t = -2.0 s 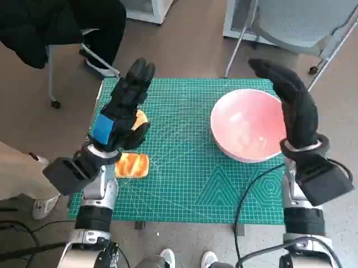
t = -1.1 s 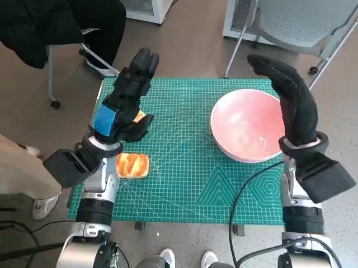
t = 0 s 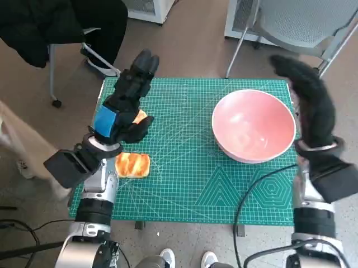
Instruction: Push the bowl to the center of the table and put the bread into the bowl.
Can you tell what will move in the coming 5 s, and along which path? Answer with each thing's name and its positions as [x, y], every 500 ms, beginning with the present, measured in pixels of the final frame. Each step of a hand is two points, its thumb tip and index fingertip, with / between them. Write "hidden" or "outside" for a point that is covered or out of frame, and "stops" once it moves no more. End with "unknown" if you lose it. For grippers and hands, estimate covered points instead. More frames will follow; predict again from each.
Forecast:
left robot hand: [152, 117]/[156, 57] [152, 117]/[156, 56] [151, 117]/[155, 57] [149, 117]/[153, 56] [146, 118]/[150, 56] [143, 120]/[147, 58] [139, 121]/[142, 58] [137, 123]/[140, 59] [136, 122]/[138, 59] [133, 125]/[135, 62] [131, 126]/[132, 63]
right robot hand: [319, 84]/[271, 59] [348, 69]/[315, 45] [356, 69]/[324, 44] [357, 70]/[330, 54] [356, 69]/[326, 62] [352, 71]/[323, 66] [346, 77]/[314, 71] [342, 81]/[313, 78] [337, 85]/[309, 83] [332, 88]/[304, 87] [329, 89]/[302, 87]

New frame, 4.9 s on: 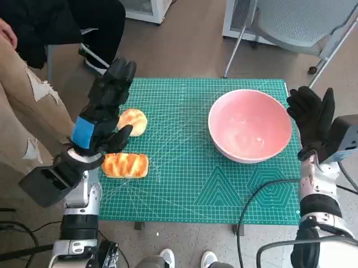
pink bowl: [250, 126] [247, 127] [241, 127] [234, 128] [227, 130] [219, 132] [212, 134] [207, 136] stops
left robot hand: [131, 126]/[133, 63] [129, 126]/[131, 64] [129, 126]/[131, 64] [129, 126]/[130, 64] [129, 126]/[130, 64] [129, 126]/[131, 64] [129, 126]/[131, 64] [129, 126]/[130, 64] stops
right robot hand: [329, 89]/[303, 87] [325, 90]/[299, 88] [316, 90]/[290, 89] [306, 90]/[281, 90] [295, 88]/[271, 88] [285, 86]/[261, 86] [274, 84]/[251, 85] [267, 84]/[244, 85] [272, 80]/[248, 79] [289, 70]/[258, 61] [285, 84]/[242, 65]

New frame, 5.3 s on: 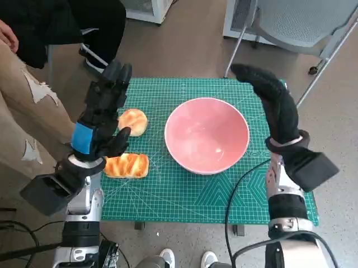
left robot hand: [129, 128]/[129, 65] [131, 130]/[133, 69] [128, 151]/[133, 89] [125, 171]/[133, 110] [124, 180]/[135, 123] [124, 181]/[139, 131] [124, 182]/[142, 136] [123, 181]/[140, 136] [122, 181]/[139, 136] [122, 180]/[138, 137] [122, 178]/[138, 140]
right robot hand: [282, 93]/[232, 68] [278, 99]/[228, 74] [279, 98]/[228, 73] [280, 97]/[228, 72] [282, 97]/[229, 71] [284, 96]/[230, 71] [286, 95]/[231, 72] [287, 95]/[232, 72] [288, 95]/[232, 72] stops

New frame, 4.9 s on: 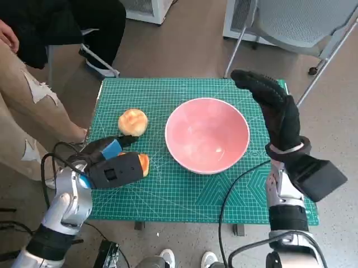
oblong ridged bread: [126, 165] [124, 161] [124, 160] [124, 160] [124, 160] [127, 154] [131, 143] [133, 140] [138, 131] [149, 117] [174, 105]
left robot hand: [121, 179]/[138, 138] [123, 174]/[137, 145] [124, 173]/[137, 148] [124, 173]/[136, 148] [124, 173]/[136, 147] [126, 166]/[140, 139] [126, 156]/[144, 130] [126, 153]/[145, 128] [130, 145]/[150, 120] [143, 132]/[162, 107] [167, 120]/[186, 95]

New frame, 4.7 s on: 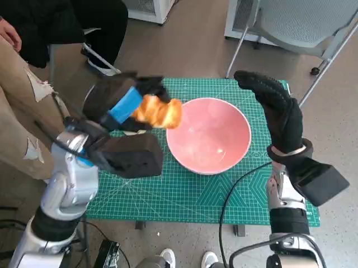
oblong ridged bread: [154, 111] [187, 100] [206, 104] [213, 105] [216, 108] [208, 126] [205, 138] [206, 139] stops
left robot hand: [150, 127]/[168, 100] [179, 116]/[199, 92] [196, 117]/[218, 95] [202, 117]/[224, 99] [203, 119]/[231, 96] [200, 120]/[239, 83] [194, 118]/[238, 72] [177, 119]/[212, 66] [153, 124]/[174, 60] [137, 128]/[151, 59] [134, 130]/[151, 66]
right robot hand: [294, 99]/[235, 74] [293, 101]/[237, 75] [298, 106]/[243, 78] [301, 109]/[248, 81] [303, 110]/[249, 82] [303, 111]/[250, 82] [302, 110]/[249, 81] [299, 108]/[246, 80] [296, 106]/[242, 80] [293, 105]/[239, 80] [292, 104]/[237, 80]

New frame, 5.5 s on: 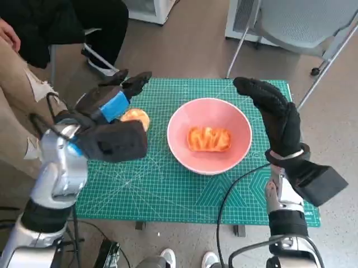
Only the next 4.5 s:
left robot hand: [130, 132]/[150, 74] [133, 130]/[147, 76] [135, 128]/[144, 79] [137, 127]/[141, 82] [137, 130]/[140, 88] [135, 134]/[138, 93] [135, 136]/[137, 96] [137, 138]/[139, 99] [139, 141]/[142, 102] [140, 142]/[144, 104]
right robot hand: [291, 103]/[235, 81] [294, 102]/[237, 80] [296, 102]/[239, 78] [298, 101]/[240, 77] [297, 101]/[240, 78] [297, 101]/[240, 78] [297, 102]/[241, 79] [298, 103]/[242, 80] [300, 105]/[244, 80] [302, 106]/[246, 80]

